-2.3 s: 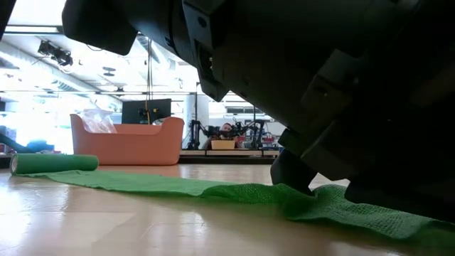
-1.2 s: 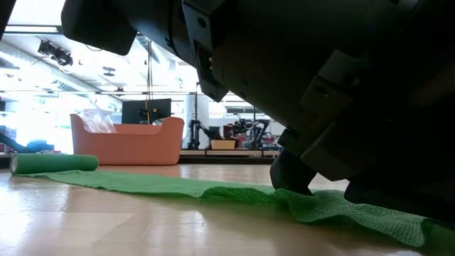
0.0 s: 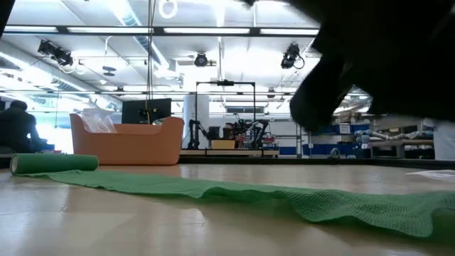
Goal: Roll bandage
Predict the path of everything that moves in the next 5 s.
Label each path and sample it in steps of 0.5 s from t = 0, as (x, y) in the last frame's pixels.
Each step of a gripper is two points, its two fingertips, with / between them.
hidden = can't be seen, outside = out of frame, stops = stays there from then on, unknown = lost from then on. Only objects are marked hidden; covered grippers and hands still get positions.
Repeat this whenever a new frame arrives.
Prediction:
robot's left gripper: outside outside (239, 4)/(240, 3) outside outside outside outside outside (132, 45)/(130, 41) (48, 106)/(47, 105) outside
robot's right gripper: outside outside outside outside outside outside outside outside/(435, 97) (334, 111)/(321, 116) (295, 102)/(289, 107) (297, 102)/(288, 108)

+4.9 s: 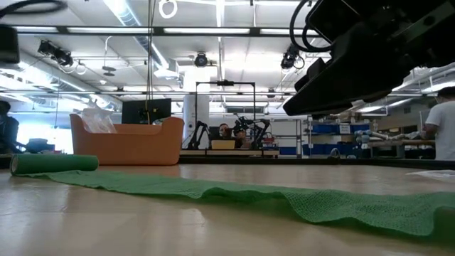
green bandage roll: (231, 192) (231, 192) (231, 192) (232, 192) (235, 190) (241, 182) (247, 177) (249, 177) (251, 179) (229, 125) (212, 82)
robot's left gripper: outside outside (1, 160)/outside (8, 161)/(5, 169) (37, 160)/(36, 163) (101, 89)/(101, 90) (127, 83)/(127, 83) (124, 87)/(124, 88) (123, 90)/(123, 90) (120, 101)/(120, 101) (141, 115)/(141, 115)
robot's right gripper: (297, 102)/(288, 108) (297, 100)/(288, 106) (297, 100)/(288, 106) (296, 99)/(287, 104) (295, 96)/(287, 102) (346, 112)/(330, 116) outside outside outside outside outside

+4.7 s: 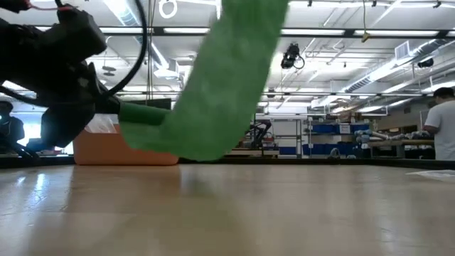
green bandage roll: (213, 89) (212, 77) (227, 65) (249, 46) hidden (244, 18) (244, 27) (215, 56) (195, 94) (239, 100) (222, 91)
robot's left gripper: (125, 112)/(125, 112) (161, 109)/(161, 109) (181, 110)/(181, 110) (203, 77)/(203, 77) outside outside outside outside outside outside outside
robot's right gripper: outside outside outside outside outside (234, 22)/(234, 22) (240, 72)/(240, 72) (240, 60)/(244, 62) (262, 22)/(264, 28) (290, 14)/(280, 28) (294, 38)/(274, 60)

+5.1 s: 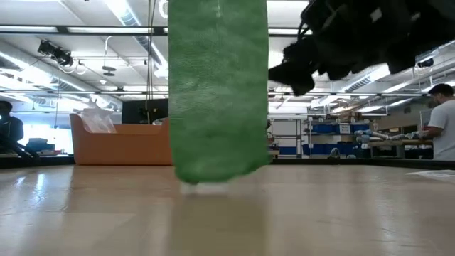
green bandage roll: (218, 89) (217, 81) (216, 72) (219, 54) (226, 8) (205, 14) (199, 23) (226, 33) (254, 38) (282, 43) (337, 21)
robot's left gripper: outside outside outside outside outside (153, 2)/(153, 2) (160, 28)/(160, 28) (189, 47)/(189, 47) (222, 72)/(223, 72) (246, 69)/(246, 69) (294, 52)/(294, 52)
robot's right gripper: (288, 51)/(267, 73) (266, 80)/(244, 107) (240, 121)/(231, 136) (240, 95)/(240, 95) outside outside outside outside outside outside outside

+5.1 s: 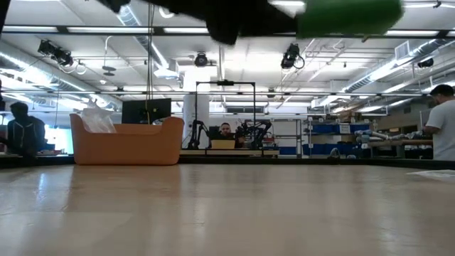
green bandage roll: (350, 16) hidden (240, 13) (305, 37) (370, 60) (383, 70) (319, 60) (291, 50) (296, 41) hidden hidden
robot's left gripper: (303, 27)/(303, 27) outside outside outside outside outside outside outside outside outside outside
robot's right gripper: outside outside (243, 1)/(243, 1) (247, 28)/(248, 32) (251, 3)/(253, 17) outside outside/(335, 27) (338, 10)/(315, 43) (303, 45)/(293, 63) (321, 14)/(321, 15) outside

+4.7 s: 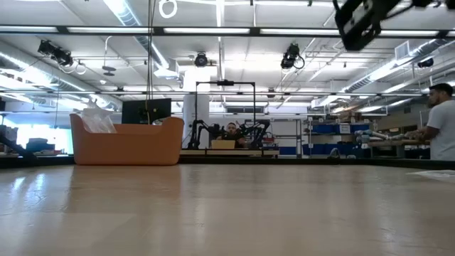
green bandage roll: hidden hidden hidden (262, 39) (273, 28) (276, 23) hidden (250, 1) (252, 4) (272, 30) (331, 68)
robot's left gripper: outside (178, 20)/(178, 20) (194, 60)/(194, 60) (230, 61)/(230, 61) (237, 48)/(237, 48) (240, 2)/(240, 2) outside outside outside outside outside
robot's right gripper: outside outside outside outside outside outside outside outside/(237, 3) outside/(239, 7) outside/(248, 12) outside

